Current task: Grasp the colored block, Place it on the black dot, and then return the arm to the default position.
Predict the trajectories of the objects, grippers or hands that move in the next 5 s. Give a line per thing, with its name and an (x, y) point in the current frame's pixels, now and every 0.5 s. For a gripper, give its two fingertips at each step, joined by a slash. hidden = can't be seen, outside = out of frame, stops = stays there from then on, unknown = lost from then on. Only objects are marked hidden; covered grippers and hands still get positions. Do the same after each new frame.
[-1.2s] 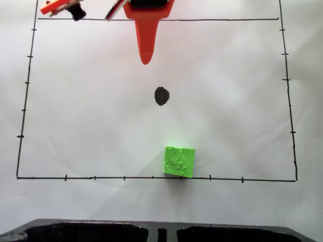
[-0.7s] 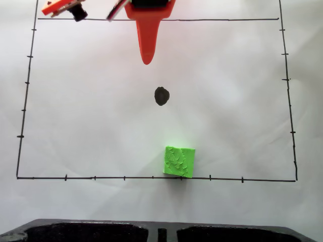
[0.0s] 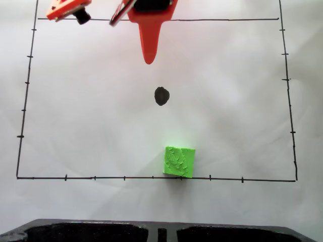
green block: (179, 162) (179, 162) (179, 162) (179, 162) (179, 162) (179, 162) (179, 162) (175, 155) (168, 123) (162, 96) (159, 89)
gripper: (150, 68)/(150, 68) (151, 76)/(151, 76) (171, 119)/(168, 126) (178, 135)/(163, 171) (182, 139)/(168, 177) (183, 148)/(170, 186) (185, 150)/(177, 176) (180, 154)/(176, 168) (178, 128)/(174, 143) (164, 86)/(162, 101) (161, 82)/(160, 96)

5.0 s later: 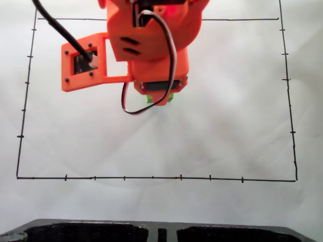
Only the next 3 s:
gripper: (161, 82)/(160, 96) (158, 77)/(155, 117) (156, 46)/(156, 84) (139, 28)/(139, 28) (135, 58)/(135, 58) (138, 71)/(138, 71) (141, 69)/(141, 69)

